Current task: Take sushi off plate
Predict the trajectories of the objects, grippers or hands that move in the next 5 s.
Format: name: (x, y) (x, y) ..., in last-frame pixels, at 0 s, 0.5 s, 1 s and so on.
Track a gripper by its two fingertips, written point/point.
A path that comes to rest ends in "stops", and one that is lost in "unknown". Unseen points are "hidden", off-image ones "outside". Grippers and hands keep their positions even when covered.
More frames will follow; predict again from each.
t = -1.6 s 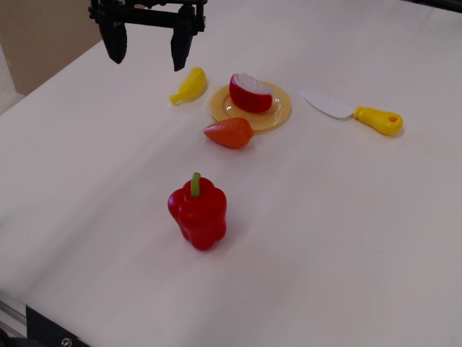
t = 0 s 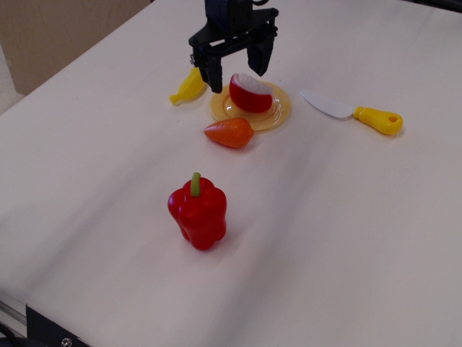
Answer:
red and white sushi: (251, 93) (251, 93) (251, 93) (254, 92) (259, 91) (282, 108) (306, 124) (324, 142) (323, 165) (323, 188) (323, 194)
black robot gripper: (217, 93)/(261, 75) (232, 92)/(270, 74) (241, 95)/(275, 79) (245, 101)/(275, 85) (250, 103)/(274, 89) (270, 120)/(300, 107) (290, 136)/(325, 125) (305, 152)/(346, 142) (300, 166)/(348, 158) (295, 180)/(351, 174) (287, 167)/(345, 160)

